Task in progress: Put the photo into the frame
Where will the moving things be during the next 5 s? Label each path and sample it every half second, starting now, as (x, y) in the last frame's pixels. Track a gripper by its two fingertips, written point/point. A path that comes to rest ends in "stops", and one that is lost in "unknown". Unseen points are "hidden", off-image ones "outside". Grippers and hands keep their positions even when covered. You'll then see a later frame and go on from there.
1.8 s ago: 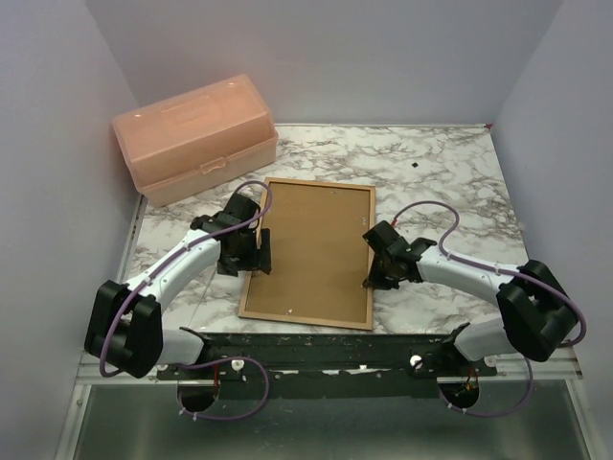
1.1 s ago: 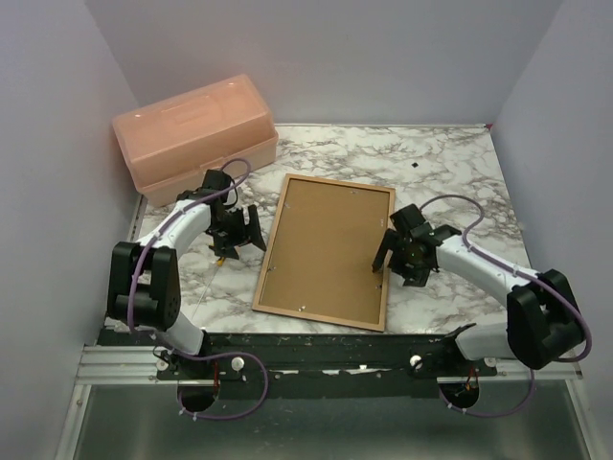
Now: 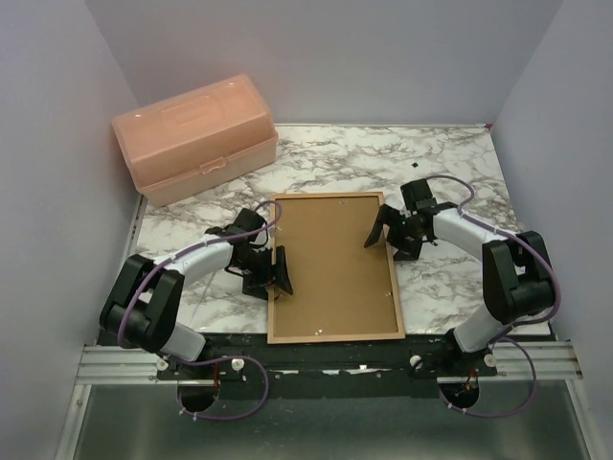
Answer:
robot's left gripper: (270, 297)/(292, 291) (265, 285)/(292, 279) (263, 286)/(290, 280) (263, 286)/(290, 280) (254, 276)/(281, 269) (255, 231)/(280, 223) (270, 223)/(290, 218) (280, 242)/(297, 237) (275, 234)/(296, 226) (259, 225)/(283, 215) (269, 226)/(290, 220)
robot's right gripper: (366, 245)/(392, 259) (372, 226)/(401, 235) (376, 228)/(398, 233) (386, 229)/(388, 229) (377, 223)/(397, 228) (373, 224)/(398, 233) (370, 229)/(394, 238) (367, 236)/(390, 245) (380, 242)/(390, 245) (395, 245)/(398, 245) (392, 245)/(395, 245)

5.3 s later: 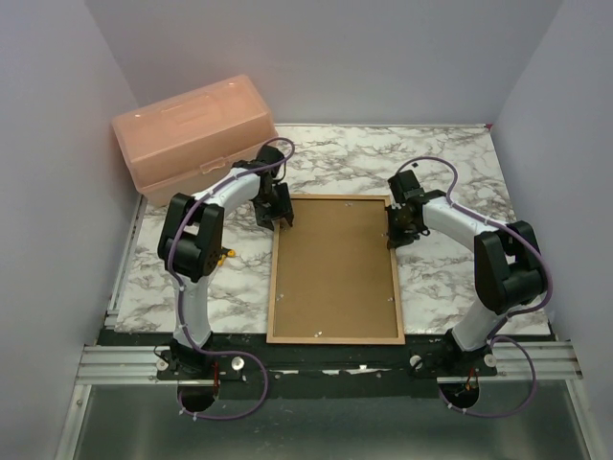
picture frame: (334, 267) (334, 267) (334, 267) (329, 262) (323, 251) (329, 244) (336, 241) (339, 240) (332, 242) (320, 257) (321, 250)
yellow-handled screwdriver: (216, 265) (216, 265) (216, 265) (216, 265) (216, 265) (216, 265) (216, 265) (216, 265) (206, 279) (165, 333) (165, 333)
robot's left gripper: (274, 228)/(290, 224) (271, 230)/(286, 226) (276, 228)/(280, 227) (270, 230)/(286, 226) (262, 250)/(283, 244) (260, 268)/(276, 263) (294, 275)/(310, 269) (275, 271)/(298, 265) (252, 259)/(276, 253) (234, 248)/(256, 238) (235, 259)/(258, 249)
robot's right gripper: (391, 245)/(394, 245) (391, 245)/(394, 245) (391, 246)/(394, 246) (390, 245)/(393, 245) (367, 215)/(370, 214) (352, 199)/(381, 199) (383, 238)/(413, 251) (392, 281)/(417, 295) (394, 274)/(396, 276) (400, 249)/(402, 249) (388, 227)/(412, 229)

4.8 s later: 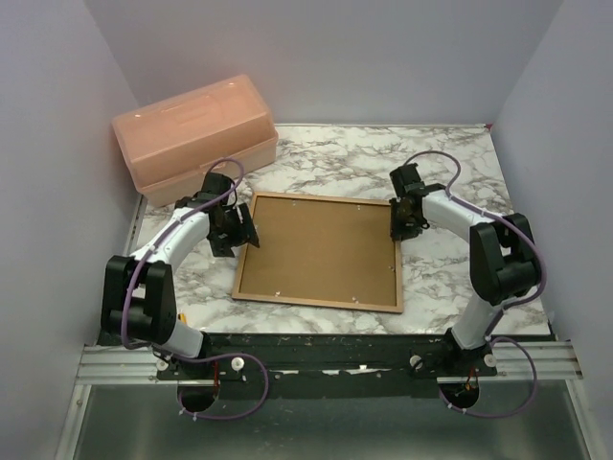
picture frame: (321, 250) (322, 249) (333, 249) (324, 249) (315, 249) (313, 249) (313, 249) (314, 249) (315, 249) (322, 246) (332, 246)
robot's left gripper: (235, 254)/(257, 244) (238, 259)/(260, 250) (253, 272)/(275, 264) (251, 271)/(273, 261) (239, 262)/(262, 251) (239, 263)/(262, 252) (241, 263)/(263, 252) (241, 267)/(264, 256) (247, 267)/(270, 259) (239, 239)/(264, 230) (244, 251)/(270, 242)
robot's right gripper: (395, 238)/(403, 238) (384, 228)/(408, 235) (388, 237)/(411, 246) (394, 248)/(419, 256) (377, 261)/(396, 261) (385, 261)/(395, 261) (392, 260)/(394, 260) (378, 249)/(402, 252) (380, 243)/(393, 247) (402, 247)/(403, 248) (408, 248)/(410, 249)

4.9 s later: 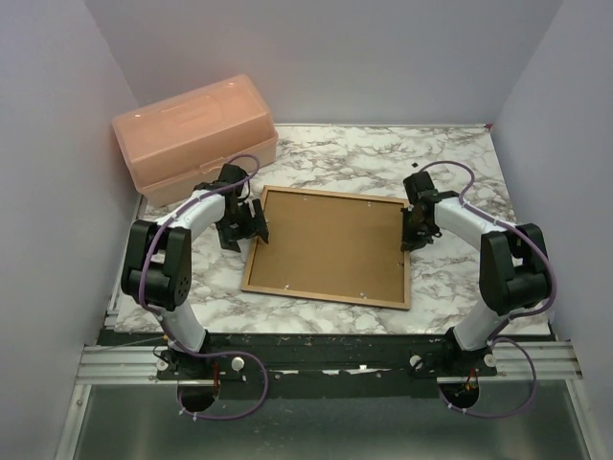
picture frame: (330, 245) (336, 248) (338, 255) (339, 260) (339, 260) (340, 260) (339, 260) (331, 260) (305, 258) (299, 258) (298, 256)
robot's left gripper: (241, 249)/(266, 241) (254, 270)/(279, 262) (257, 286)/(284, 280) (253, 241)/(278, 233) (256, 244)/(274, 240) (263, 245)/(266, 245) (256, 245)/(276, 241) (253, 230)/(278, 221) (246, 224)/(275, 217) (263, 241)/(294, 243) (268, 243)/(300, 252)
robot's right gripper: (409, 248)/(410, 249) (396, 245)/(414, 247) (394, 248)/(418, 251) (394, 245)/(418, 249) (394, 245)/(418, 249) (394, 245)/(419, 248) (394, 244)/(418, 248) (385, 245)/(410, 251) (352, 249)/(377, 253) (368, 277)/(394, 281) (378, 298)/(380, 298)

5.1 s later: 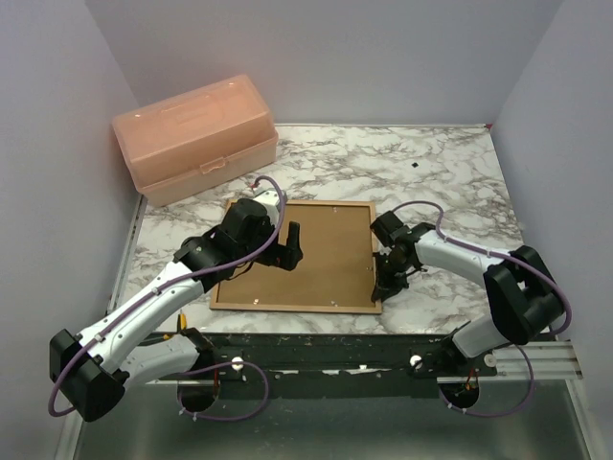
picture frame: (298, 255) (292, 237) (277, 235) (261, 238) (250, 236) (254, 240) (258, 246) (257, 252) (265, 255) (273, 258) (278, 253)
robot's left gripper: (269, 244)/(301, 255) (286, 258)/(313, 282) (293, 264)/(314, 296) (288, 262)/(297, 275) (279, 257)/(283, 264) (282, 248)/(288, 255) (287, 254)/(292, 262) (285, 260)/(289, 269) (293, 257)/(298, 266) (295, 257)/(300, 266) (292, 225)/(319, 262)
robot's right gripper: (378, 298)/(379, 298) (371, 273)/(374, 273) (358, 261)/(360, 262) (353, 259)/(355, 260) (332, 207)/(359, 210) (366, 190)/(396, 168) (358, 218)/(371, 174) (358, 248)/(352, 204) (351, 264)/(344, 223) (339, 243)/(337, 236) (337, 234)/(335, 224)

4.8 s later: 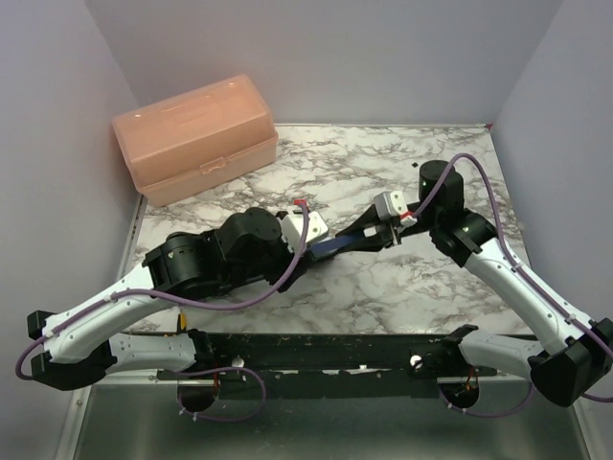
picture frame: (276, 258) (282, 245) (289, 233) (291, 237) (291, 250) (297, 240) (298, 240) (299, 240) (299, 240) (307, 244) (320, 251)
robot's left gripper: (292, 248)/(306, 270) (289, 208)/(320, 244) (277, 200)/(310, 226) (256, 210)/(289, 217) (233, 221)/(265, 218) (221, 229)/(253, 222) (223, 226)/(254, 217) (226, 224)/(256, 216) (225, 226)/(256, 219) (223, 228)/(254, 221) (224, 236)/(254, 229)
robot's right gripper: (339, 245)/(337, 236) (334, 223)/(334, 214) (365, 196)/(366, 191) (370, 219)/(373, 216) (370, 222)/(375, 219) (376, 210)/(401, 203) (378, 192)/(404, 199) (370, 239)/(396, 251) (364, 251)/(382, 255) (385, 241)/(386, 241) (403, 226)/(408, 225)

